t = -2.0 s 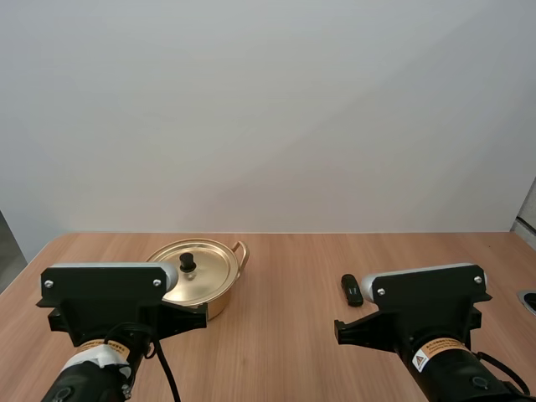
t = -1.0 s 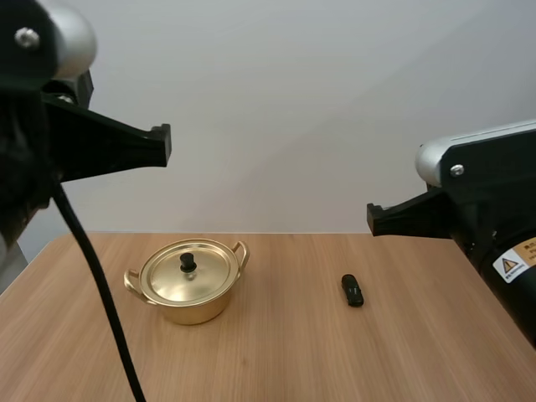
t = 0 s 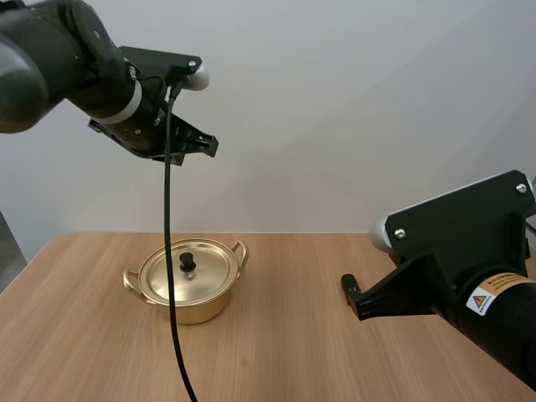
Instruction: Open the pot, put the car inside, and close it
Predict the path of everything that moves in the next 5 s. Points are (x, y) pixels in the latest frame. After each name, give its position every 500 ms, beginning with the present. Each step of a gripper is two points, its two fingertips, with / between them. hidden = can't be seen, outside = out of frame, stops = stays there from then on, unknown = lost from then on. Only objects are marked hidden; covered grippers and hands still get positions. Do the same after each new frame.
gold pot lid with black knob: (188, 271) (188, 271) (188, 271) (188, 271) (188, 271) (188, 271) (188, 271) (188, 271) (189, 262) (188, 198) (181, 80)
robot's left gripper: (176, 155)/(176, 155) (189, 215)/(189, 215) (183, 226)/(189, 227) (166, 229)/(201, 236) (169, 243)/(202, 249) (170, 260)/(202, 267) (172, 256)/(201, 263) (180, 258)/(193, 261) (180, 254)/(193, 258) (180, 191)/(194, 194) (156, 34)/(176, 41)

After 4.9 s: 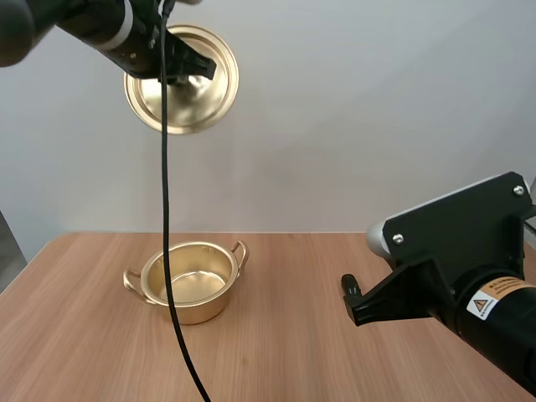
robot's left gripper: (165, 65)/(183, 70) outside outside outside outside outside outside outside stops
robot's right gripper: (388, 247)/(388, 247) (389, 247)/(389, 247) (389, 244)/(389, 244) (390, 207)/(390, 207) (372, 213)/(372, 213) (350, 240)/(376, 232) (345, 263)/(373, 255) (344, 265)/(374, 255) (338, 267)/(368, 258) (337, 281)/(364, 273) (343, 284)/(357, 280)

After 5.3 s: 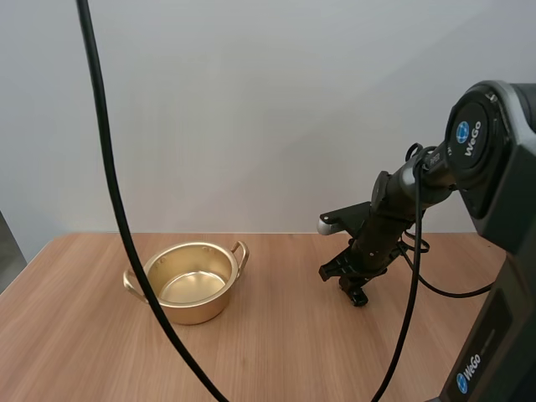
black toy car: (353, 291) (353, 259) (307, 231) (241, 232) (192, 242) (192, 258) (192, 274) (192, 287) stops
robot's right gripper: (343, 285)/(357, 280) (347, 250)/(357, 245) (312, 214)/(322, 210) (242, 218)/(252, 212) (184, 231)/(193, 221) (186, 272)/(193, 262) (183, 283)/(189, 272) (183, 286)/(191, 272) (179, 280)/(190, 260) (202, 185)/(207, 180) (305, 91)/(305, 91)

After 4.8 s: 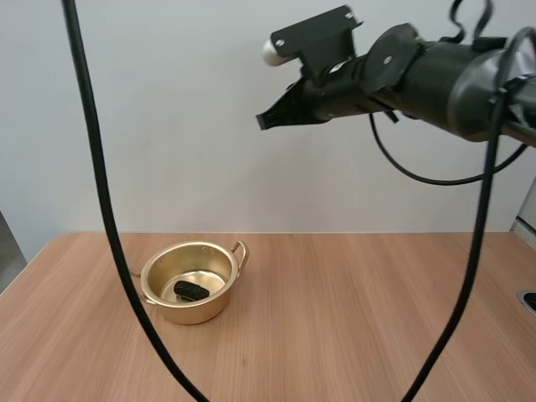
gold pot lid with black knob: hidden (124, 0) (135, 59) (158, 145) (176, 199) (177, 233) (180, 261) (183, 271) (184, 274) stops
robot's left gripper: outside outside outside (151, 184)/(172, 189) (172, 184)/(189, 189) (167, 223)/(181, 228) (171, 243)/(185, 247) (174, 255)/(187, 259) (176, 259)/(189, 263) stops
robot's right gripper: (255, 130)/(255, 130) (391, 50)/(391, 50) (400, 55)/(400, 55) (388, 69)/(388, 69) (380, 78)/(380, 78) (378, 81)/(378, 81) (378, 82)/(378, 82) (377, 82)/(377, 82) (377, 82)/(377, 82) (377, 83)/(377, 83) (375, 86)/(375, 86)

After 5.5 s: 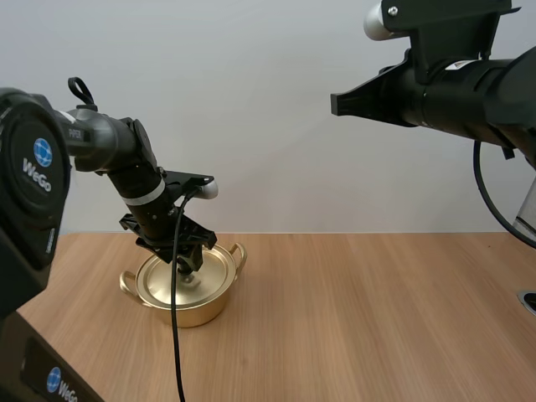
robot's left gripper: (170, 256)/(198, 264) (170, 196)/(200, 200) (133, 120)/(175, 120) (126, 184)/(174, 190) (113, 206)/(164, 211) (139, 246)/(183, 252) (148, 263)/(191, 267) (148, 263)/(191, 267) (158, 281)/(199, 287) (157, 280)/(198, 285) (143, 280)/(184, 293)
robot's right gripper: (375, 86)/(375, 86) (378, 90)/(378, 90) (378, 108)/(378, 108) (380, 104)/(380, 104) (380, 104)/(380, 104) (372, 113)/(372, 113) (368, 120)/(368, 120) stops

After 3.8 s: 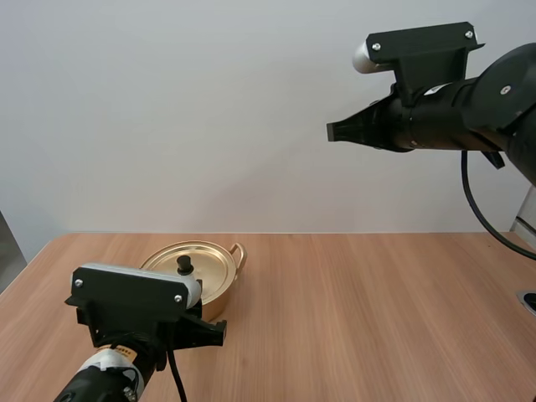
robot's left gripper: (158, 280)/(199, 285) (157, 280)/(198, 285) (146, 281)/(187, 292) (143, 281)/(184, 293) (145, 281)/(186, 292) (142, 281)/(185, 285) (142, 281)/(184, 282) (157, 282)/(169, 283) (162, 282)/(163, 282) stops
robot's right gripper: (366, 123)/(366, 123) (366, 123)/(366, 123) (366, 123)/(366, 123) (366, 123)/(366, 123) (366, 122)/(366, 122) (366, 122)/(366, 122) (366, 122)/(366, 122) (371, 129)/(371, 129) (366, 151)/(366, 151) (372, 240)/(372, 240) (394, 251)/(394, 251)

